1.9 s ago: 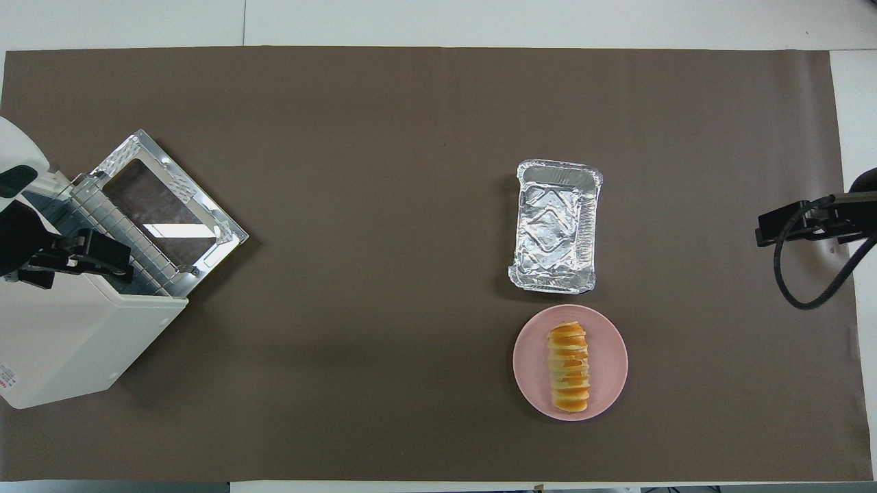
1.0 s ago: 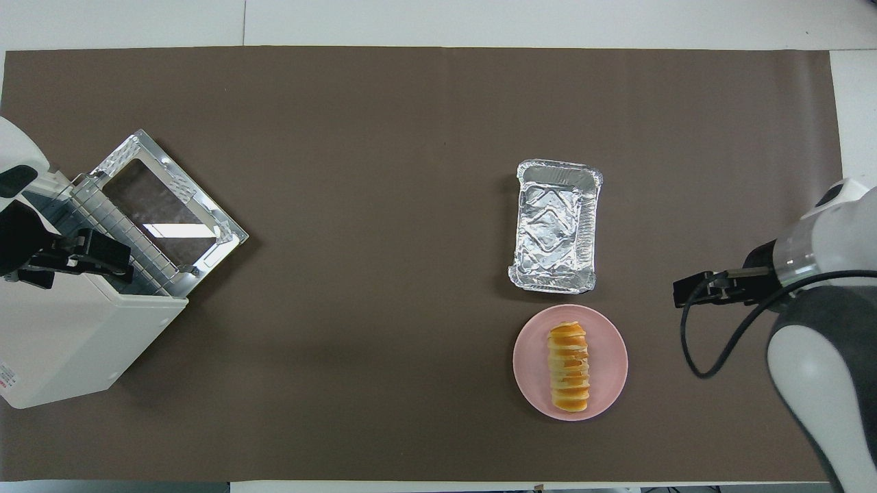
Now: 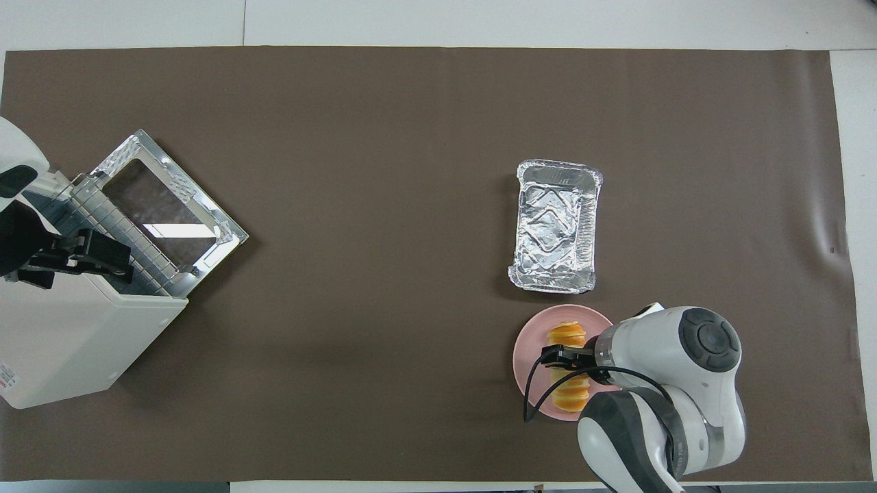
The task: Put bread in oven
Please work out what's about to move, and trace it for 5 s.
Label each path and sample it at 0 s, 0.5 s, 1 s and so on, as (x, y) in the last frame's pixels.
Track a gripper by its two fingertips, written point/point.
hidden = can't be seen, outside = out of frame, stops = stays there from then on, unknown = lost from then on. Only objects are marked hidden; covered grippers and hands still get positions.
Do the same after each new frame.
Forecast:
golden ridged bread roll: (569, 367) (571, 369) (591, 316) (584, 240) (560, 236) (554, 240) (555, 240) (555, 240) (569, 243) (530, 214) (448, 218)
aluminium foil tray: (555, 226) (555, 226) (555, 226) (555, 226) (555, 228) (556, 230) (556, 230) (556, 230) (569, 234) (527, 205) (442, 207)
robot's right gripper: (594, 368)/(550, 361) (578, 370)/(561, 367) (595, 326)/(588, 325) (585, 233)/(578, 232) (562, 237)/(555, 236) (563, 240)/(542, 236) (604, 226)/(556, 218) (618, 246)/(580, 238) (602, 248)/(600, 248) (566, 219)/(565, 219) (458, 221)/(457, 221)

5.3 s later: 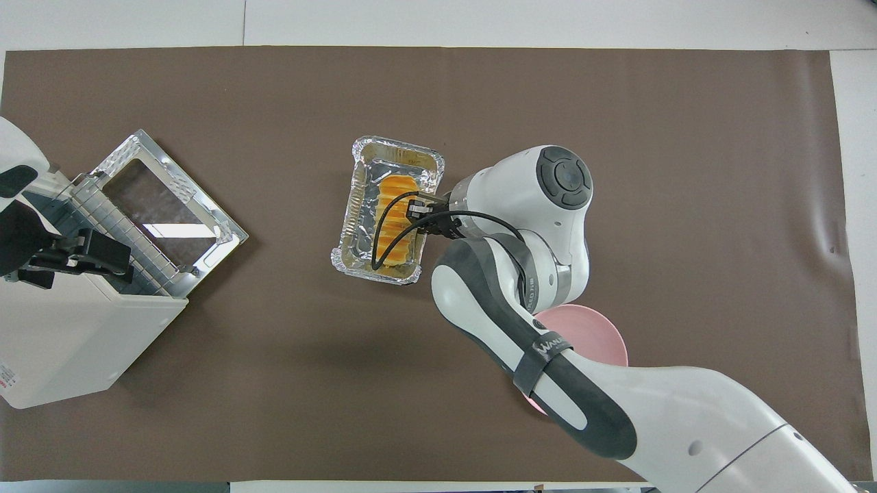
golden ridged bread roll: (395, 220) (386, 236) (390, 238) (391, 238) (391, 238) (391, 238) hidden (391, 238) (391, 238) hidden hidden
aluminium foil tray: (388, 210) (378, 227) (382, 229) (382, 230) (382, 230) (382, 230) (382, 230) (382, 230) (382, 230) (380, 232) (338, 225)
robot's left gripper: (123, 274)/(47, 280) (123, 274)/(47, 280) (123, 274)/(47, 280) (123, 274)/(47, 280) (162, 262)/(86, 263) (322, 218)/(251, 219) (427, 224)/(373, 224) (455, 249)/(406, 250) (446, 253)/(408, 254) (415, 247)/(414, 247) (400, 238)/(399, 239)
robot's right gripper: (424, 229)/(423, 228) (412, 242)/(411, 242) (421, 244)/(413, 244) (455, 226)/(406, 225) (614, 208)/(552, 215) (691, 221)/(624, 226) (761, 200)/(691, 196) (796, 217)/(724, 218) (821, 231)/(747, 235) (824, 233)/(749, 238) (831, 234)/(756, 238)

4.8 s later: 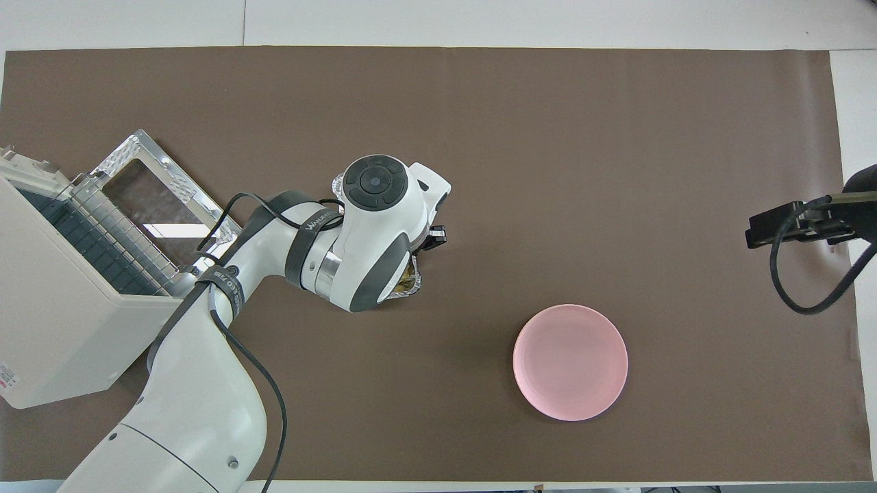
golden ridged bread roll: hidden (244, 205) (190, 200) (143, 198) (119, 212) (110, 232) (105, 243) (104, 247) stops
aluminium foil tray: (378, 233) (243, 207) (178, 204) (130, 203) (108, 213) (100, 227) (96, 235) (94, 238) stops
robot's left gripper: (412, 249)/(411, 249) (292, 196)/(291, 197) (218, 185)/(217, 185) (168, 177)/(167, 178) (145, 192)/(144, 193) (136, 217)/(136, 218) (126, 232)/(125, 233) (128, 236)/(127, 237) (131, 238)/(130, 238) (131, 246)/(130, 246) (153, 232)/(119, 257)

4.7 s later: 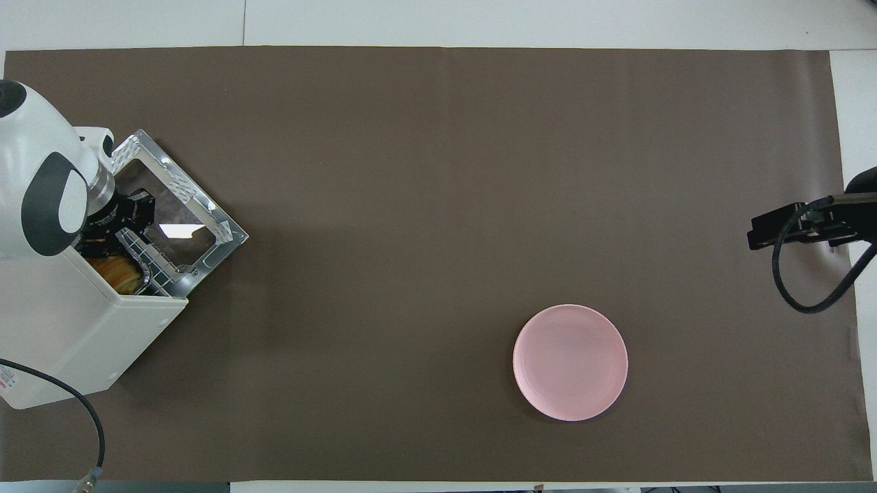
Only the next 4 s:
robot's left gripper: (140, 240)/(126, 250) (162, 218)/(116, 252) (178, 202)/(128, 232) (170, 209)/(109, 229) (150, 201)/(79, 214) (69, 246)/outside (84, 247)/(4, 251) (96, 245)/(18, 248) (96, 239)/(18, 242)

